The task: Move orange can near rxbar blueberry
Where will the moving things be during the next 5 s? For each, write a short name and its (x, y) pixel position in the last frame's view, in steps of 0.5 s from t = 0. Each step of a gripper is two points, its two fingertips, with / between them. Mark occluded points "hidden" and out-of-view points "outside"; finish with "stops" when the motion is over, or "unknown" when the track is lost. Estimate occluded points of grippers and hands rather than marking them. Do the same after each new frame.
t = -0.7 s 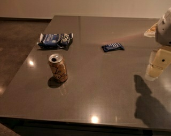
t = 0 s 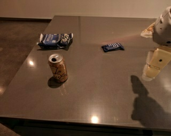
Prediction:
orange soda can: (59, 68) (59, 68) (59, 68) (59, 68) (59, 68) (59, 68) (59, 68) (59, 68) (59, 66) (60, 62) (69, 57)
robot gripper: (146, 79)/(142, 35) (126, 79)/(124, 35) (106, 79)/(108, 36) (89, 79)/(95, 38) (77, 80)/(85, 40) (65, 81)/(76, 43) (55, 81)/(67, 44) (52, 79)/(63, 45) (55, 73)/(61, 51) (58, 67)/(62, 54) (67, 61)/(70, 50)

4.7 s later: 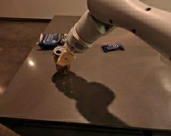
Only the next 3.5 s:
orange soda can: (62, 60) (72, 55) (82, 50) (92, 47) (100, 47) (106, 47) (110, 46) (112, 46)
robot gripper: (60, 64)/(63, 53) (70, 59)/(73, 48) (81, 54)/(84, 43) (90, 50)/(93, 40) (98, 50)/(101, 40) (104, 49)/(107, 40) (108, 49)/(111, 40) (111, 49)/(113, 40)

